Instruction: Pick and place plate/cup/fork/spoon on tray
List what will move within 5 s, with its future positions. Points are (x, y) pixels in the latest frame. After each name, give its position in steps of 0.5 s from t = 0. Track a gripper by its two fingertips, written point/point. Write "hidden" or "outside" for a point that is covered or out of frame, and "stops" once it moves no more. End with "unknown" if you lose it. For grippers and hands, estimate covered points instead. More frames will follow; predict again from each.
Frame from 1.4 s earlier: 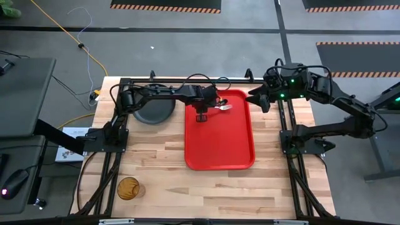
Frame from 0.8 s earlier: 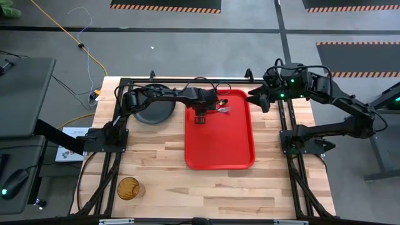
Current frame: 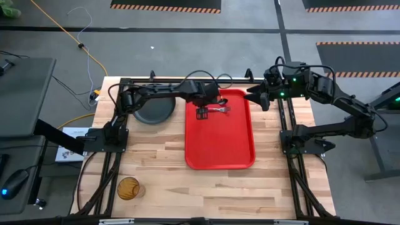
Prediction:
dark grey plate: (153, 104) (153, 104) (153, 104) (153, 104) (152, 104) (168, 93) (202, 90) (202, 90) (204, 93) (213, 109) (225, 130)
robot's left gripper: (203, 100)/(204, 108) (174, 102)/(180, 108) (162, 116)/(167, 122) (160, 121)/(165, 127) (163, 119)/(163, 119) (176, 106)/(176, 106) (200, 113)/(200, 113) (199, 113)/(199, 113) (196, 116)/(196, 116) (199, 124)/(199, 124) (210, 148)/(210, 148)
robot's right gripper: (244, 97)/(247, 91) (244, 97)/(247, 92) (244, 97)/(247, 92) (244, 97)/(247, 92) (244, 97)/(247, 92) (244, 93)/(247, 88) (243, 89)/(246, 83) (243, 86)/(245, 81) (243, 78)/(246, 74) (243, 80)/(247, 76) (245, 84)/(248, 79)

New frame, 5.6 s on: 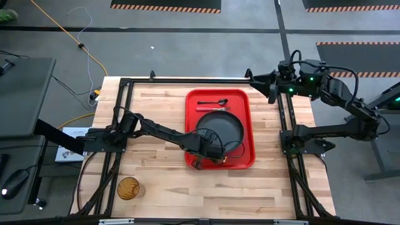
robot's left gripper: (209, 150)/(209, 150) (208, 158)/(208, 158) (208, 156)/(207, 158) (208, 153)/(205, 160) (204, 141)/(201, 152) (197, 126)/(198, 139) (161, 124)/(164, 135) (152, 114)/(153, 123) (138, 100)/(137, 109) (139, 100)/(138, 109) (149, 128)/(147, 137)
robot's right gripper: (251, 83)/(254, 78) (251, 82)/(254, 77) (251, 82)/(254, 77) (251, 82)/(254, 77) (251, 82)/(254, 77) (251, 83)/(254, 77) (251, 83)/(254, 78) (250, 89)/(252, 83) (251, 104)/(253, 97) stops

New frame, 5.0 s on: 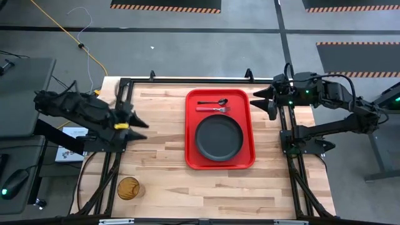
amber translucent cup: (129, 188) (129, 188) (129, 188) (129, 188) (129, 188) (128, 188) (127, 188) (127, 185) (154, 170) (176, 146) (195, 130)
robot's left gripper: (149, 128)/(147, 137) (137, 163)/(134, 175) (130, 175)/(126, 188) (132, 172)/(129, 184) (132, 173)/(129, 185) (134, 175)/(131, 187) (133, 178)/(132, 184) (134, 182)/(133, 182) (153, 163)/(153, 163) (178, 132)/(178, 132) (188, 110)/(188, 110)

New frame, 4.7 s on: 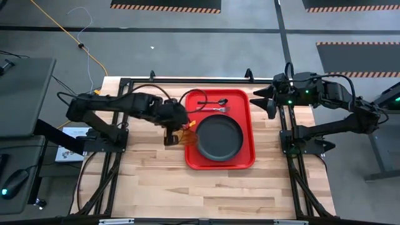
amber translucent cup: (184, 136) (203, 125) (222, 115) (227, 112) (228, 111) (229, 110) (232, 107) (236, 104) (240, 101) (243, 100) (244, 100)
robot's left gripper: (182, 126)/(182, 126) (195, 101)/(195, 101) (215, 104)/(215, 104) (234, 104)/(234, 104) (231, 103)/(231, 103) (229, 104)/(230, 105) (233, 99)/(236, 103) (236, 96)/(241, 101) (239, 92)/(243, 96) (239, 87)/(244, 91) (229, 76)/(233, 82)
robot's right gripper: (250, 101)/(254, 94) (242, 98)/(247, 94) (249, 93)/(254, 87) (260, 95)/(265, 89) (259, 94)/(263, 89) (255, 94)/(260, 89) stops

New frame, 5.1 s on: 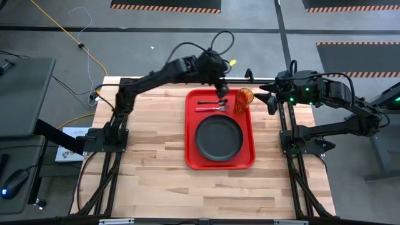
robot's left gripper: (226, 77)/(229, 83) (218, 87)/(220, 91) (192, 88)/(192, 88) (177, 80)/(177, 80) (179, 83)/(179, 83) (179, 93)/(179, 93) (177, 97)/(177, 97) stops
robot's right gripper: (255, 94)/(260, 88) (256, 96)/(261, 90) (265, 101)/(271, 96) (250, 121)/(251, 121) (248, 119)/(248, 119) (243, 120)/(243, 120) (242, 136)/(242, 136) (245, 120)/(245, 120) (248, 112)/(248, 112) (245, 106)/(245, 106) (243, 101)/(243, 101)

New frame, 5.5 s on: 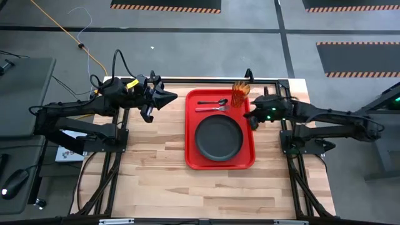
robot's left gripper: (177, 96)/(177, 96) (177, 96)/(177, 96) (178, 98)/(178, 98) (177, 112)/(177, 112) (158, 111)/(158, 111) (143, 109)/(143, 109) (130, 111)/(130, 111) (139, 118)/(139, 118) (147, 121)/(147, 121) (158, 130)/(158, 130) (158, 130)/(158, 130)
robot's right gripper: (244, 115)/(244, 115) (242, 104)/(242, 104) (243, 105)/(243, 105) (244, 106)/(244, 106) (244, 106)/(244, 106) (244, 105)/(244, 105) (243, 104)/(243, 104) (242, 106)/(242, 106) (242, 106)/(242, 106) (243, 110)/(242, 110) (256, 122)/(256, 122)

